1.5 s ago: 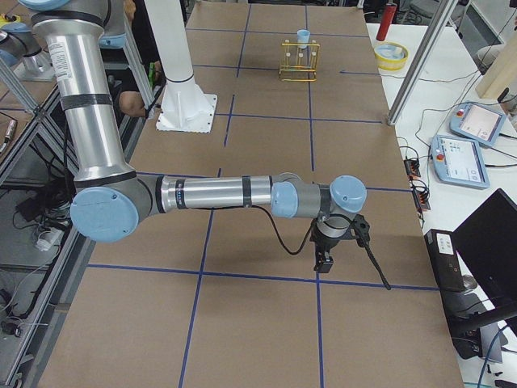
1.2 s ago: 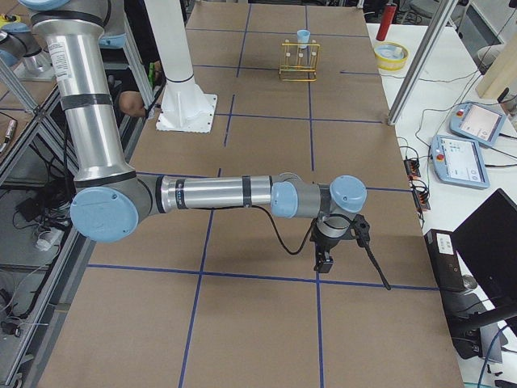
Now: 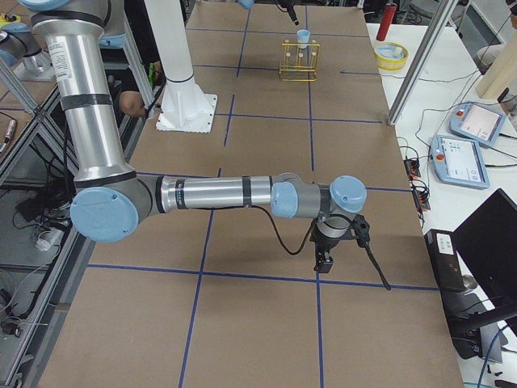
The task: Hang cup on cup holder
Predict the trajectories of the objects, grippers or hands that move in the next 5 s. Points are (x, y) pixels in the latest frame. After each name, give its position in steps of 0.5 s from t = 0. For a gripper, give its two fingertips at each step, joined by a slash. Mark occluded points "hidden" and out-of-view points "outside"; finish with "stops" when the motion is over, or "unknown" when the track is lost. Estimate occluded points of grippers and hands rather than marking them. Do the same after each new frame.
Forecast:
light blue cup: (303, 39) (303, 39) (303, 39) (303, 39) (303, 39) (303, 39) (303, 39) (302, 37) (302, 37) (303, 36) (305, 26)
robot's left gripper: (294, 19)/(296, 27) (288, 30)/(293, 37) (291, 35)/(297, 42) (296, 33)/(303, 39) (298, 34)/(305, 41) (298, 38)/(304, 45) (295, 40)/(302, 47) (295, 40)/(301, 47) (296, 40)/(302, 47) (298, 38)/(304, 46) (300, 39)/(306, 45)

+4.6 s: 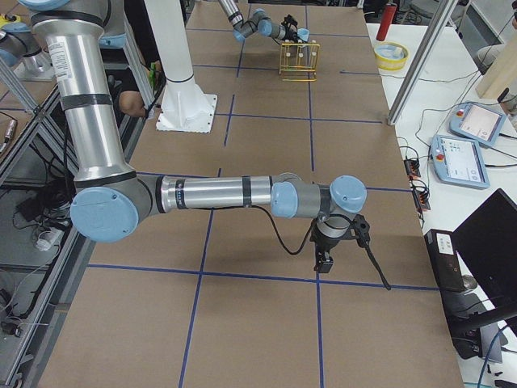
light blue cup: (303, 36) (306, 25) (309, 13) (307, 5) (301, 0) hidden hidden hidden hidden (288, 10) (288, 15)
robot's left gripper: (298, 38)/(305, 46) (301, 38)/(306, 44) (310, 21)/(314, 27) (306, 10)/(308, 14) (301, 4)/(304, 1) (296, 3)/outside (293, 4)/outside (291, 5)/outside (290, 7)/outside (289, 14)/(294, 5) (287, 24)/(291, 16)

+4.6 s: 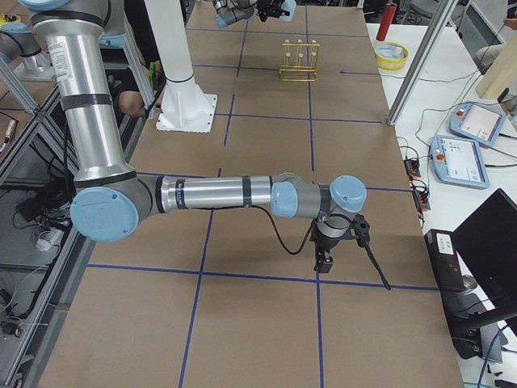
light blue cup: (288, 10) (288, 16) (288, 22) (288, 25) (289, 28) (289, 32) (289, 35) (288, 42) (287, 48) stops
robot's left gripper: (289, 17)/(293, 7) (287, 24)/(290, 16) (290, 27)/(292, 20) (291, 31)/(293, 24) (291, 35)/(293, 28) (291, 38)/(293, 31) (291, 40)/(293, 33) (289, 41)/(292, 31) (289, 35)/(293, 24) (289, 28)/(294, 12) (293, 20)/(299, 1)

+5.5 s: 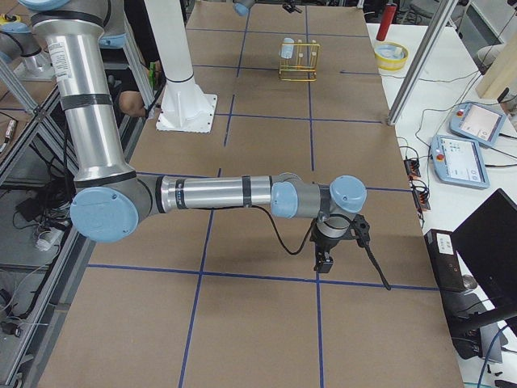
robot's left gripper: (301, 15)/outside (303, 3)/outside outside outside/(294, 1) outside outside stops

